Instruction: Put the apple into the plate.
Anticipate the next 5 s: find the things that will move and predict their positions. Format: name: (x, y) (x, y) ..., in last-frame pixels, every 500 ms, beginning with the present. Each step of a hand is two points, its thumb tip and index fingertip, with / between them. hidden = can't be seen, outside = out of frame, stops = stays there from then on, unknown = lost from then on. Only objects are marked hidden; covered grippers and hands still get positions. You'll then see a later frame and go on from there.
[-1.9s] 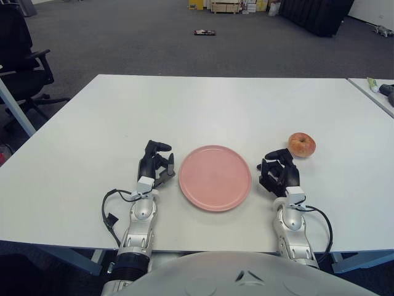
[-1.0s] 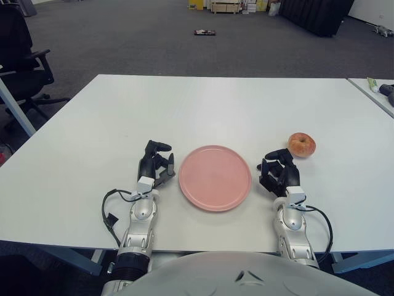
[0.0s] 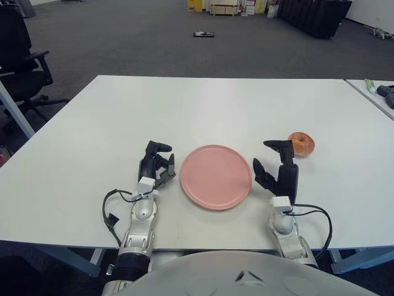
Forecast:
red apple: (302, 145) (302, 145) (302, 145) (302, 145) (302, 145) (302, 145) (303, 143) (306, 138) stops
right robot hand: (254, 159)/(265, 143) (257, 161)/(284, 128) (258, 158)/(295, 121) (267, 142)/(309, 106) (271, 136)/(314, 100) (275, 132)/(314, 98) (279, 141)/(308, 113) (280, 139)/(308, 117) (280, 138)/(306, 119) (281, 138)/(304, 120) (284, 137)/(303, 124)

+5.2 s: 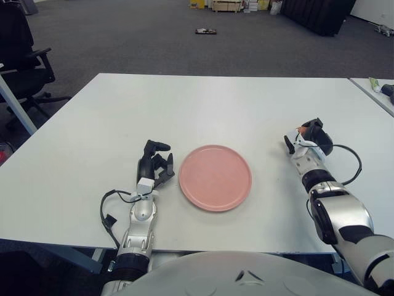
red apple: (306, 139) (303, 141) (304, 141) (294, 136) (284, 130) (274, 125) (251, 136) (235, 151) (230, 161) (227, 166) (226, 167)
right robot hand: (286, 136)/(303, 125) (286, 141)/(302, 127) (286, 141)/(303, 126) (277, 138)/(292, 120) (268, 136)/(281, 113) (259, 133)/(270, 106) (241, 151)/(241, 120) (230, 169)/(220, 138) (226, 179)/(214, 149) (223, 184)/(211, 154) (220, 186)/(210, 155)

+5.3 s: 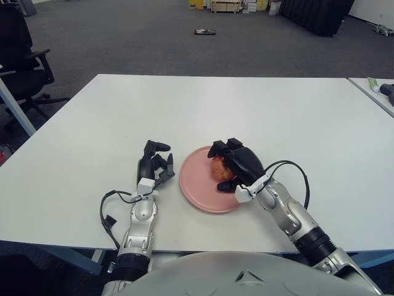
right robot hand: (219, 187)/(209, 156) (217, 193)/(206, 147) (216, 194)/(209, 139) (224, 185)/(222, 126) (242, 166)/(244, 119) (259, 147)/(266, 112) (264, 143)/(266, 127) (261, 148)/(264, 140) (256, 155)/(260, 150) (256, 157)/(259, 154) (258, 158)/(260, 155)

